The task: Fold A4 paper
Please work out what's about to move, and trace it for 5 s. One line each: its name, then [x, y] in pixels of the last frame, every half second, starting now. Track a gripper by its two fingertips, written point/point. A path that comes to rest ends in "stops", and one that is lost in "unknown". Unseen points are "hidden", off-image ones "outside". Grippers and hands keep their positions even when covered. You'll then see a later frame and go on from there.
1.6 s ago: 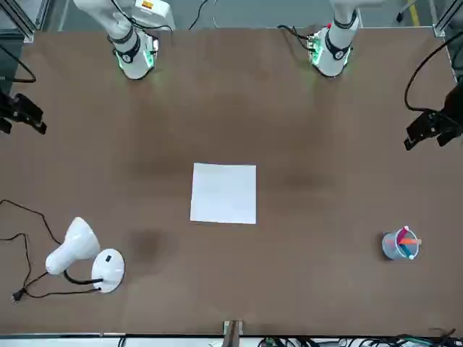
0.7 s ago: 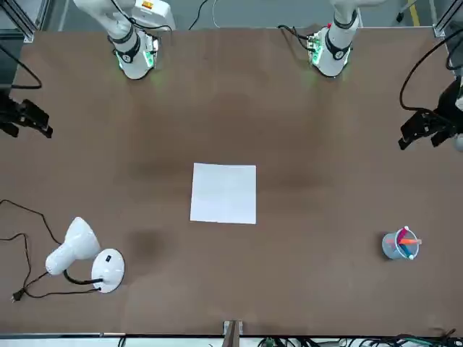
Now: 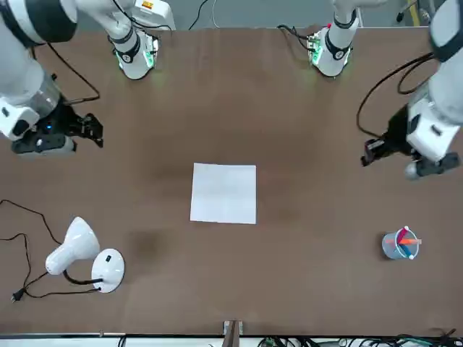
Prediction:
left gripper: [101, 147]/[103, 141] [119, 158]/[121, 152] [137, 169]/[138, 163] [147, 179]/[149, 173] [158, 188]/[160, 178] [167, 190]/[169, 179] [175, 191]/[178, 180] [184, 193]/[186, 183] [188, 195]/[190, 186] [192, 194]/[193, 186] [192, 196]/[193, 188]
right gripper: [364, 166]/[362, 160] [318, 181]/[315, 174] [271, 195]/[269, 189] [253, 205]/[251, 200] [244, 213]/[241, 207] stops

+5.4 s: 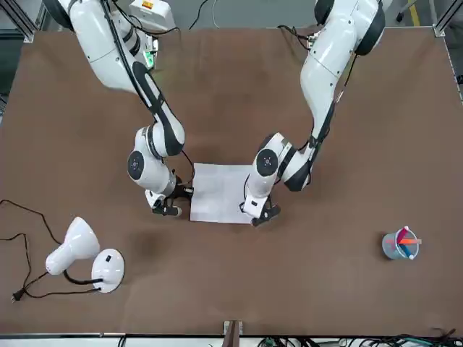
white paper sheet: [224, 193] [224, 193] [225, 192] [225, 192] [225, 192] [228, 190] [229, 190] [232, 191] [236, 191] stops
left gripper: [192, 197]/[194, 189] [193, 196]/[194, 189] [195, 196]/[196, 189] [196, 196]/[197, 190] [198, 193]/[198, 187] [203, 189]/[204, 184] [204, 192]/[205, 187] [210, 189]/[211, 183] [220, 186]/[220, 181] [227, 186]/[227, 182] [228, 186]/[228, 182]

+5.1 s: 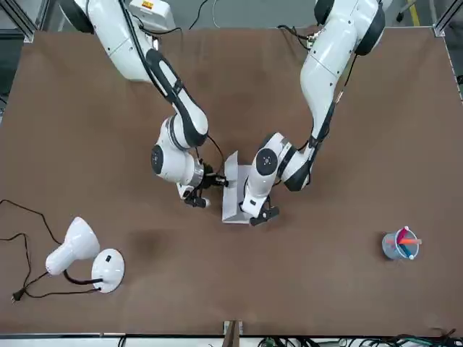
left gripper: [228, 186]/[228, 181] [228, 188]/[228, 183] [230, 189]/[230, 184] [231, 190]/[231, 185] [231, 189]/[231, 184] [233, 178]/[234, 173] [232, 173]/[233, 168] [232, 175]/[233, 169] [232, 176]/[233, 171] [232, 179]/[233, 174] [232, 192]/[233, 187]
right gripper: [242, 211]/[239, 205] [246, 212]/[244, 207] [253, 214]/[251, 208] [264, 218]/[262, 212] [277, 233]/[275, 226] [288, 244]/[285, 237] [305, 251]/[302, 245] [339, 254]/[337, 247] [375, 233]/[373, 225] [401, 188]/[398, 181] [400, 149]/[398, 142]

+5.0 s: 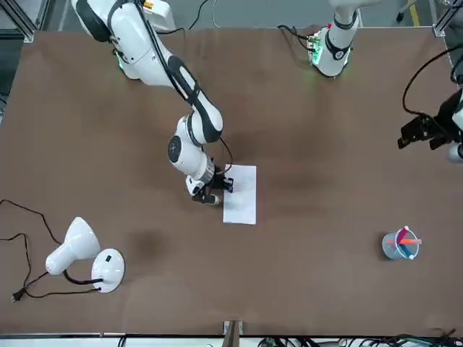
left gripper: [232, 192]/[233, 187] [230, 204]/[231, 199] [229, 210]/[230, 205] [229, 214]/[229, 208] [228, 220]/[229, 214] [227, 226]/[227, 220] [222, 216]/[223, 210] [193, 193]/[193, 187] [134, 168]/[135, 163] [87, 153]/[89, 146] [56, 142]/[58, 135]
right gripper: [400, 149]/[398, 142] [399, 145]/[396, 138] [400, 154]/[398, 147] [401, 158]/[398, 151] [405, 155]/[402, 148] [409, 149]/[406, 141] [408, 143]/[405, 136] stops

